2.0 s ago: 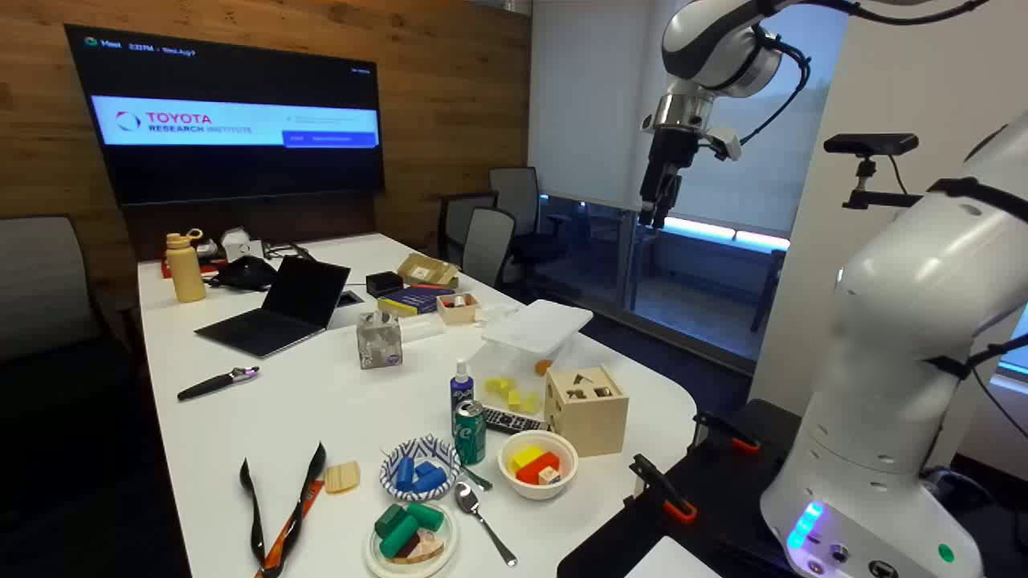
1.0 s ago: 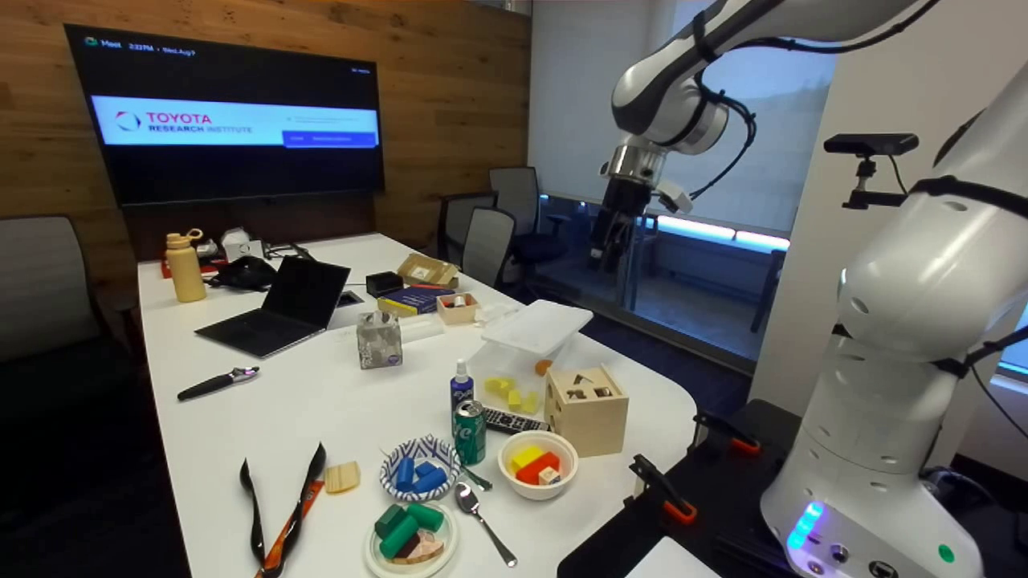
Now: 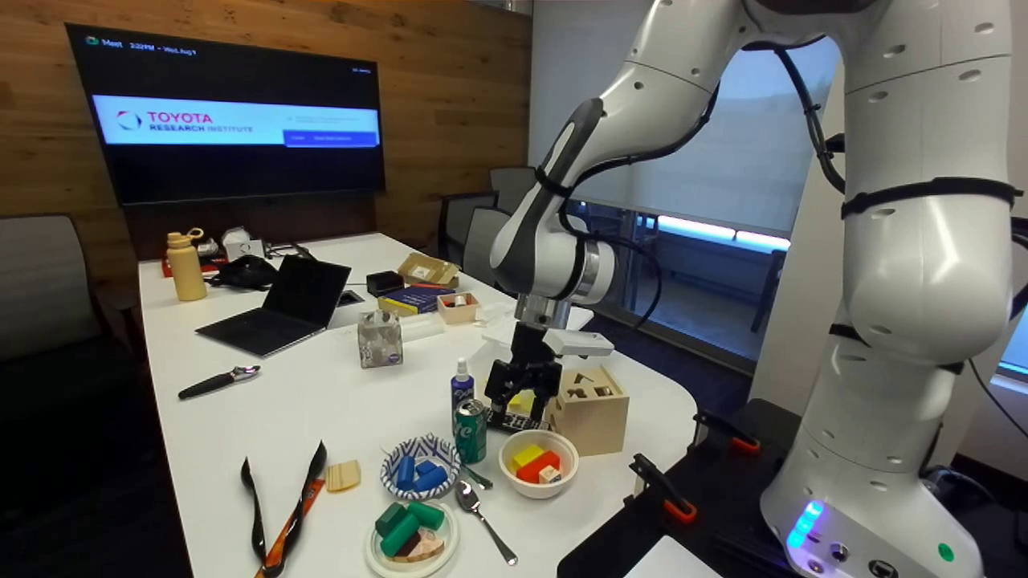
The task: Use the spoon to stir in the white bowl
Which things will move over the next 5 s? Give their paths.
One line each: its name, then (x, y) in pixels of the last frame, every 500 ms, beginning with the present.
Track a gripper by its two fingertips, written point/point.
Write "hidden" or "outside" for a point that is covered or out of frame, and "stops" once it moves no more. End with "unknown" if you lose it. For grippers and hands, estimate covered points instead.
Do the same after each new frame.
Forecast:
metal spoon: (483, 520) (483, 520) (483, 520) (483, 520) (483, 520) (483, 521) (478, 525) (472, 527) (471, 523) (502, 481) (534, 438)
gripper: (534, 420)/(499, 425) (527, 458)/(489, 457) (514, 489)/(475, 488) (515, 517)/(474, 518) (514, 530)/(475, 534) (506, 529)/(468, 535) (489, 538)/(473, 541) (476, 539)/(474, 539) (477, 535)/(476, 535) (488, 503)/(487, 504) (536, 439)/(534, 439)

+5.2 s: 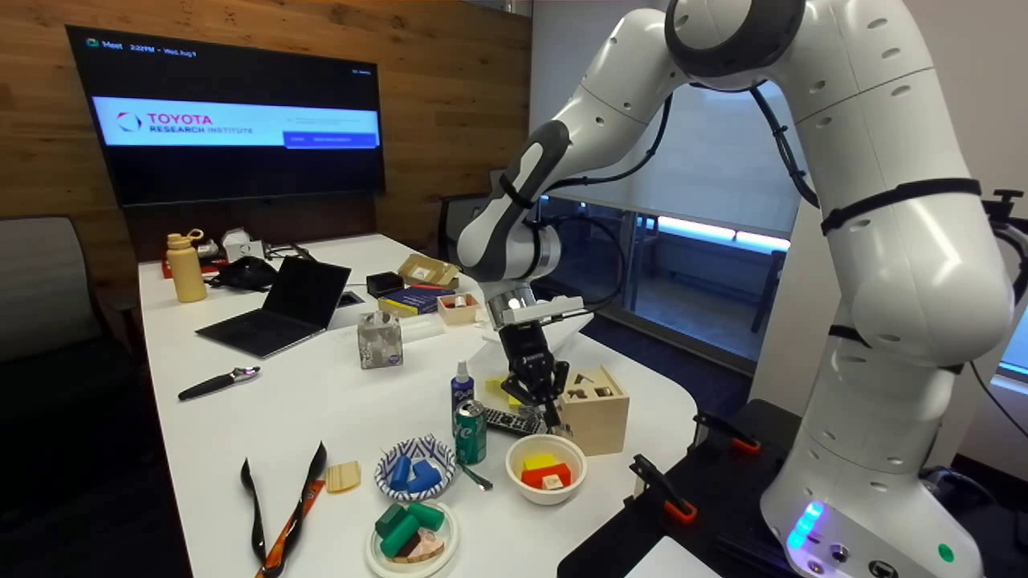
metal spoon: (546, 421) (556, 437) (558, 444) (558, 450) (551, 456) (535, 461) (531, 458) (537, 454) (545, 454) (538, 466) (524, 466)
white bowl with toy blocks: (545, 469) (545, 469) (545, 469) (544, 469) (540, 472) (516, 478) (508, 479) (512, 478) (520, 478) (516, 483) (496, 487)
gripper: (553, 426)/(552, 427) (567, 443)/(566, 444) (569, 449)/(568, 449) (576, 458)/(575, 459) (574, 470)/(573, 471) (548, 472)/(547, 472) (543, 462)/(542, 462) (552, 464)/(551, 464) (569, 469)/(568, 470) (558, 477)/(557, 478) (539, 470)/(538, 470)

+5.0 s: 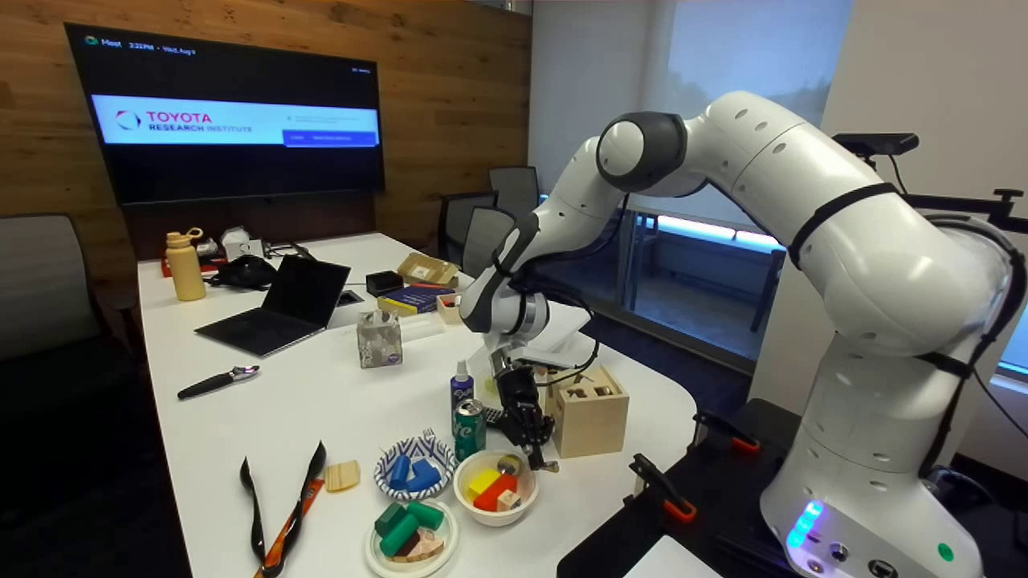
metal spoon: (524, 466) (527, 465) (535, 474) (534, 481) (516, 477) (514, 463) (512, 450) (512, 463) (515, 494) (517, 525) (516, 523)
white bowl with toy blocks: (496, 487) (495, 482) (491, 488) (493, 493) (485, 495) (485, 491) (485, 488) (485, 486) (485, 486) (485, 485) (477, 469)
gripper: (539, 470)/(538, 470) (541, 470)/(540, 470) (548, 477)/(547, 477) (547, 486)/(546, 486) (531, 484)/(530, 485) (532, 462)/(531, 462) (531, 441)/(530, 441) (533, 478)/(532, 478) (549, 511)/(549, 511) (541, 526)/(542, 526) (520, 515)/(532, 524)

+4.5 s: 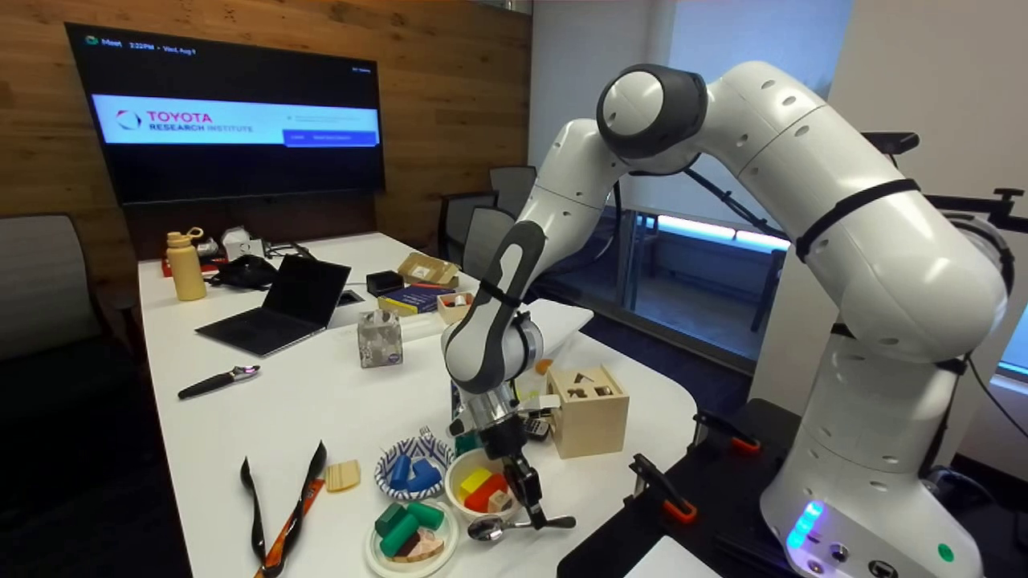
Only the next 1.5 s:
white bowl with toy blocks: (485, 485) (477, 468) stops
gripper: (540, 526)/(541, 527) (519, 513)/(532, 523) (515, 486)/(537, 501) (500, 441)/(515, 464)

